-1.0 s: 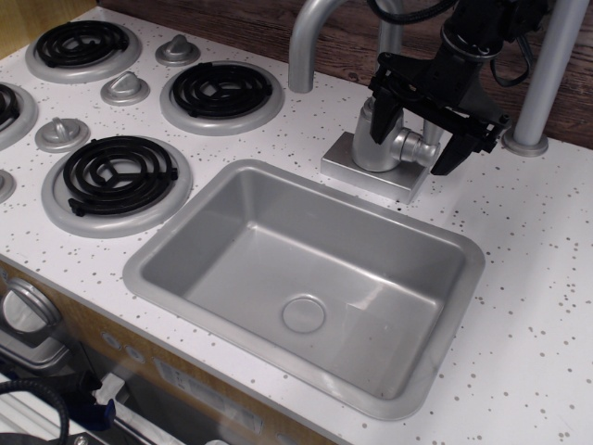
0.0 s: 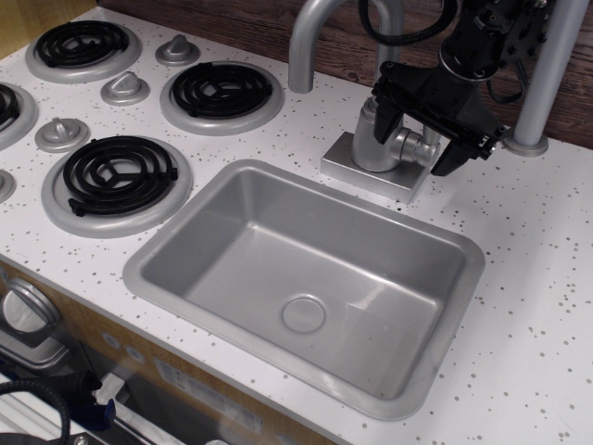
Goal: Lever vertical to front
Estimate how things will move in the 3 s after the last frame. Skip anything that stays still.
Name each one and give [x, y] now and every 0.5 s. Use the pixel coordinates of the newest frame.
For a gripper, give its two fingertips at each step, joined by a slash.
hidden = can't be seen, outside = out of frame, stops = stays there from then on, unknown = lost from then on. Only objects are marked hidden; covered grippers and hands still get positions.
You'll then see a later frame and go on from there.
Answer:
silver faucet lever: [433, 127] [433, 127] [433, 127] [429, 134] [423, 146] [415, 168] [414, 175]
black robot gripper: [381, 143]/[435, 174] [392, 120]/[447, 151] [405, 103]/[456, 133] [406, 125]/[441, 144] [397, 149]/[429, 164] [390, 183]/[423, 194] [386, 197]/[421, 207]

